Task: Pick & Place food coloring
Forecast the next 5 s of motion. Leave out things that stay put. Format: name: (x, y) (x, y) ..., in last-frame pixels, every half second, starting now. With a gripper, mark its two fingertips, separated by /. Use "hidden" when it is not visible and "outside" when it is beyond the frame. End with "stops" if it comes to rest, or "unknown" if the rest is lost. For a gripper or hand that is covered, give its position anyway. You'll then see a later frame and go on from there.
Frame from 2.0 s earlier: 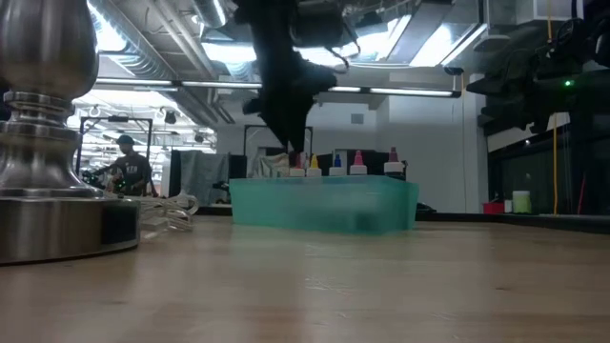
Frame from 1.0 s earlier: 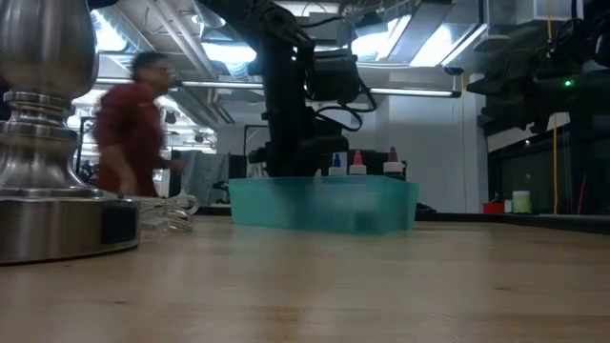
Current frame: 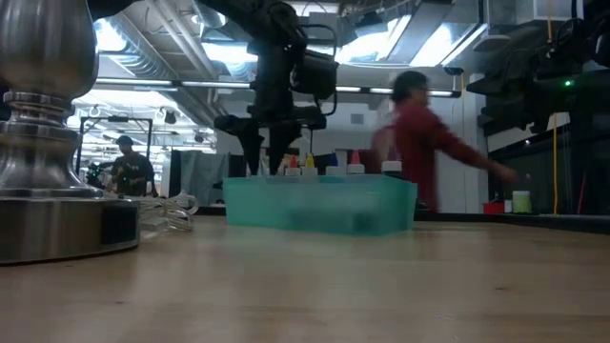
small dark food coloring bottle: hidden hidden hidden hidden hidden hidden hidden (187, 199) (212, 169) (247, 150) (270, 164)
robot's left gripper: (253, 174)/(269, 175) (235, 154)/(255, 155) (198, 164)/(222, 168) (170, 186)/(197, 191) (167, 200)/(195, 205) (168, 202)/(191, 206) (176, 203)/(184, 205) (176, 200)/(183, 201) (202, 162)/(209, 163) (238, 140)/(244, 140) (265, 156)/(271, 155)

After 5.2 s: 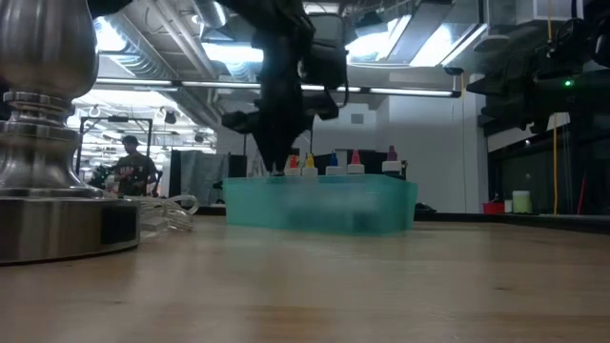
small dark food coloring bottle: (276, 174) (274, 207) (273, 216) stops
robot's left gripper: (268, 171)/(274, 171) (263, 199)/(268, 200) (261, 200)/(272, 200) (265, 185)/(286, 184) (292, 154)/(320, 136) (275, 109)/(287, 78) (227, 84)/(220, 42) (190, 116)/(186, 90) (175, 134)/(179, 116) (165, 158)/(169, 137) (168, 130)/(173, 117)

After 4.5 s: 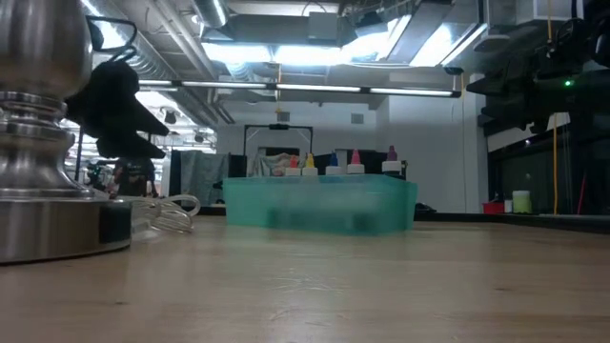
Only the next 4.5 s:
robot's left gripper: (165, 158)/(169, 137) (168, 130)/(173, 117) (162, 119)/(172, 110) (172, 110)/(176, 100) stops

